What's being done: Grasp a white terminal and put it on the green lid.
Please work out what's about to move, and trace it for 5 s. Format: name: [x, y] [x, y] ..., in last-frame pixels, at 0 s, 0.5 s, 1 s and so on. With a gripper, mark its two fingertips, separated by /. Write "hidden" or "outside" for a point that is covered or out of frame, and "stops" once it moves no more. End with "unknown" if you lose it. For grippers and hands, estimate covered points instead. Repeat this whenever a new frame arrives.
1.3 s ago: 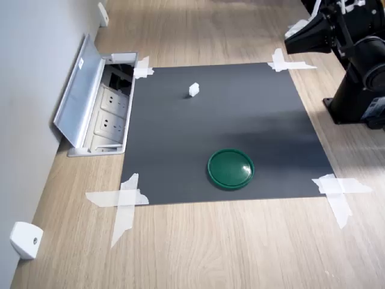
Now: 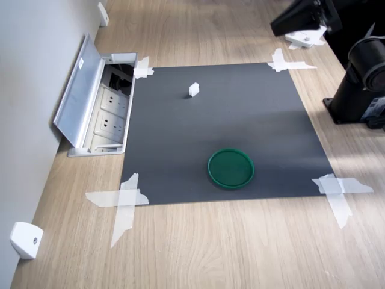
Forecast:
white terminal block: [194, 90] [194, 90] [194, 90] [194, 90] [194, 90] [194, 90] [194, 90] [194, 90] [194, 90] [193, 86] [204, 80]
gripper: [272, 30]/[272, 30] [246, 18]/[246, 18] [223, 23]/[223, 23] [217, 40]/[205, 31] [202, 43]/[184, 30] [206, 72]/[187, 61] [204, 88]/[186, 77] [201, 94]/[187, 85] [196, 92]/[190, 89] [199, 91]/[196, 89] [197, 69]/[193, 67]

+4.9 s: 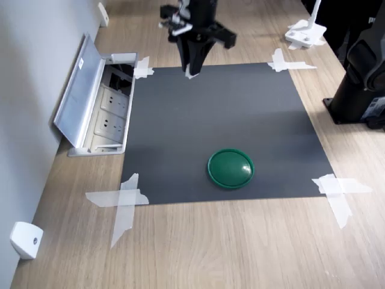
white terminal block: [192, 70] [253, 120] hidden hidden [230, 157] hidden [235, 160] stops
gripper: [193, 72]/[189, 70] [257, 120]/[250, 118] [245, 166]/[239, 163] [238, 153]/[233, 151] [234, 161]/[229, 159] [238, 161]/[231, 159] [248, 160]/[217, 146] outside outside [288, 34]/[288, 34] [288, 38]/[288, 38]

